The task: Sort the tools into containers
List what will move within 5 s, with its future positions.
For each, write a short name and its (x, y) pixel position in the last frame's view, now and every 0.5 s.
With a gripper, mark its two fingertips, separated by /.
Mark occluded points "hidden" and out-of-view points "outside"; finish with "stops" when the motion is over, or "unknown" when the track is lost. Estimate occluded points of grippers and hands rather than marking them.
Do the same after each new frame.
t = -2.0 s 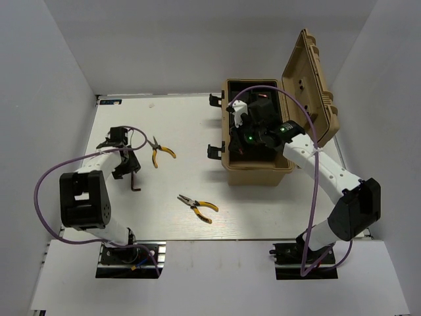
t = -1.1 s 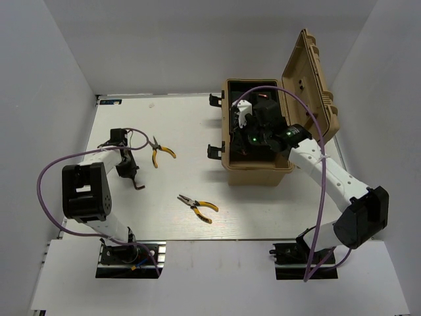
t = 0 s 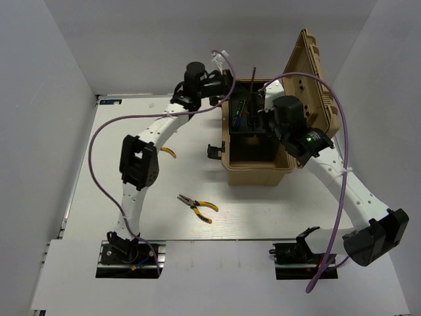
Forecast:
dark hex key: (252, 90) (258, 100) (260, 108) (262, 116) stops
yellow and black combination pliers: (199, 207) (199, 207) (199, 207) (199, 207) (199, 207) (199, 208) (200, 209) (200, 209) (198, 202) (192, 186) hidden
robot's left gripper: (249, 94)/(250, 94) (268, 108)/(268, 108) (265, 102)/(269, 102) (181, 118)/(196, 118) (133, 169)/(153, 164) (121, 172)/(141, 165) (121, 172)/(141, 165) (121, 172)/(142, 165) (123, 172)/(144, 166) (136, 178)/(156, 173) (151, 165)/(167, 159)
robot's right gripper: (269, 119)/(269, 119) (275, 114)/(275, 114) (267, 118)/(267, 118) (224, 167)/(225, 162) (201, 198)/(203, 188) (202, 203)/(204, 193) (201, 204)/(203, 196) (201, 209)/(203, 203) (204, 209)/(204, 209) (199, 194)/(200, 193) (230, 146)/(231, 144)

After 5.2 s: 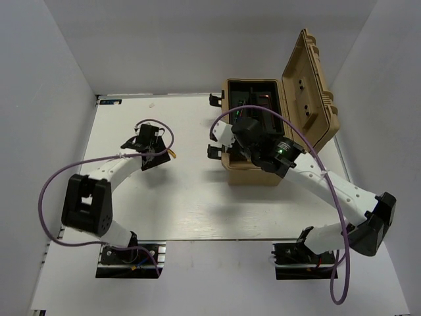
yellow needle-nose pliers: (159, 151) (159, 151) (159, 150) (158, 149) (158, 143) (188, 112) (233, 121) (249, 134) (250, 153) (247, 163) (247, 163)
robot's left gripper: (151, 166)/(166, 160) (148, 162)/(162, 158) (147, 160)/(160, 157) (149, 158)/(155, 157) (153, 154)/(153, 154) (181, 112)/(181, 112) (229, 129)/(229, 129) (249, 138)/(249, 138) (248, 138)/(251, 145) (216, 124)/(230, 139) (159, 144)/(181, 149)
robot's right gripper: (245, 140)/(246, 139) (254, 144)/(254, 142) (247, 150)/(252, 137) (246, 152)/(253, 139) (246, 153)/(257, 135) (270, 124)/(270, 124) (295, 99)/(295, 99) (298, 99)/(298, 99) (294, 103)/(294, 103) (260, 126)/(280, 114) (255, 86)/(255, 86)

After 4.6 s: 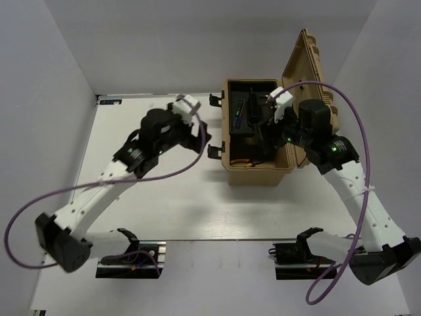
tan toolbox lid: (309, 99) (309, 99) (309, 99) (309, 99) (303, 98) (306, 98) (308, 99) (302, 98) (264, 112) (257, 122) (257, 122)
robot's left gripper: (191, 123)/(211, 135) (154, 142)/(177, 146) (151, 143)/(175, 146) (152, 142)/(175, 146) (152, 142)/(176, 145) (153, 142)/(176, 146) (154, 142)/(177, 146) (154, 142)/(177, 146) (154, 142)/(177, 146) (156, 143)/(179, 147) (158, 143)/(181, 148)
robot's right gripper: (254, 137)/(272, 124) (273, 58)/(273, 58) (337, 54)/(337, 54) (350, 60)/(350, 60) (316, 81)/(316, 81) (294, 84)/(294, 84) (348, 73)/(348, 73) (314, 99)/(314, 99) (284, 106)/(284, 106) (297, 114)/(319, 113) (301, 155)/(323, 155)

